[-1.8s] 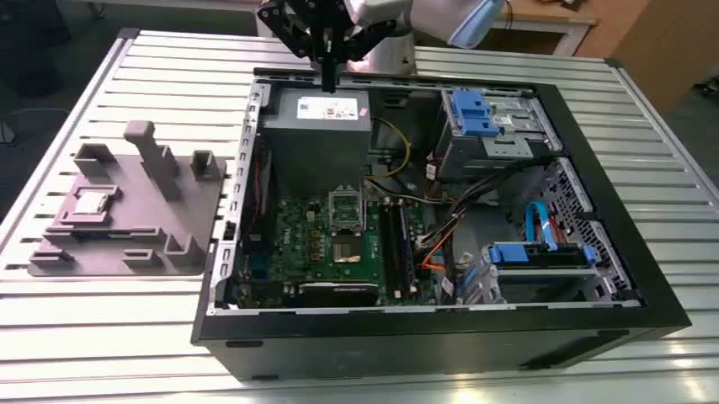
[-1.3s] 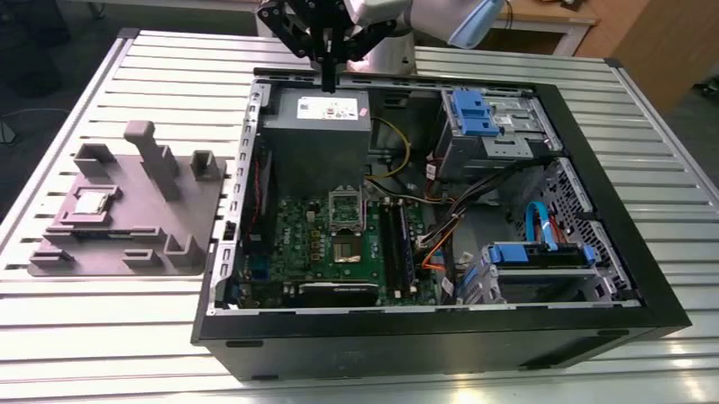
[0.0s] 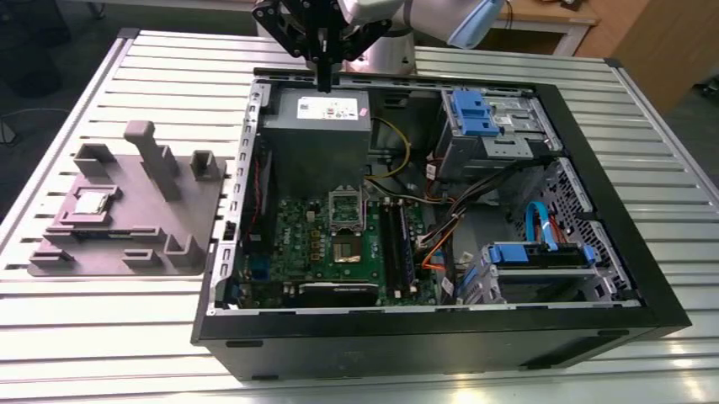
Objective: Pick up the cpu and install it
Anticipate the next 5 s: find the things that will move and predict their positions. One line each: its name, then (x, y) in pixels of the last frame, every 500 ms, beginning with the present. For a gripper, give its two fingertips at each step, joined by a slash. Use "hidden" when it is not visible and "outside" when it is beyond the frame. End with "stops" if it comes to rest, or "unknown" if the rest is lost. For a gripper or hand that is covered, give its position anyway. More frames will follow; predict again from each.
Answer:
gripper: (326, 91)/(326, 91) (321, 91)/(321, 91) (320, 91)/(320, 91) (319, 91)/(319, 91) (318, 91)/(318, 91) (316, 91)/(316, 91) (315, 91)/(315, 91) (313, 91)/(313, 91) stops

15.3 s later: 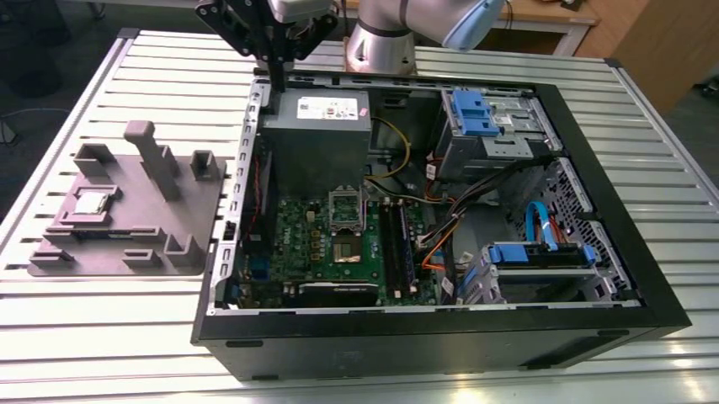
gripper: (281, 92)/(281, 92) (280, 92)/(280, 92) (279, 92)/(279, 92) (278, 92)/(278, 92) (277, 92)/(276, 92) (276, 92)/(275, 92) (275, 92)/(275, 92) (274, 92)/(273, 92) (271, 92)/(271, 92) (264, 91)/(264, 91) (258, 91)/(258, 91)

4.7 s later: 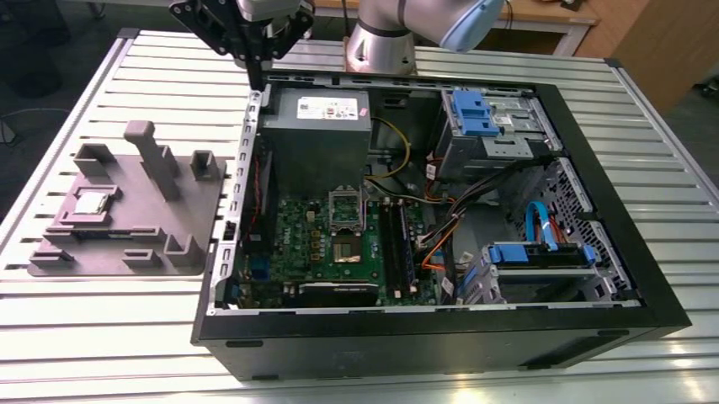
gripper: (262, 91)/(262, 91) (256, 91)/(255, 91) (249, 91)/(249, 91) (241, 91)/(241, 91) (234, 91)/(234, 91) (232, 91)/(232, 91) (231, 91)/(230, 91) (224, 91)/(224, 91) (216, 91)/(216, 91) (211, 91)/(211, 91) (207, 91)/(207, 91)

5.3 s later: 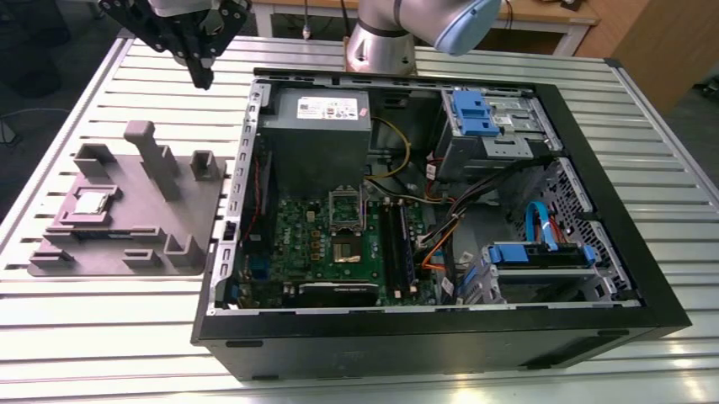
gripper: (207, 91)/(207, 91) (205, 91)/(205, 91) (198, 91)/(198, 91) (190, 91)/(190, 91) (186, 91)/(185, 91) (185, 91)/(185, 91) (184, 90)/(184, 90) (181, 90)/(181, 90) (176, 90)/(176, 90) (170, 90)/(170, 90) (167, 90)/(167, 90)

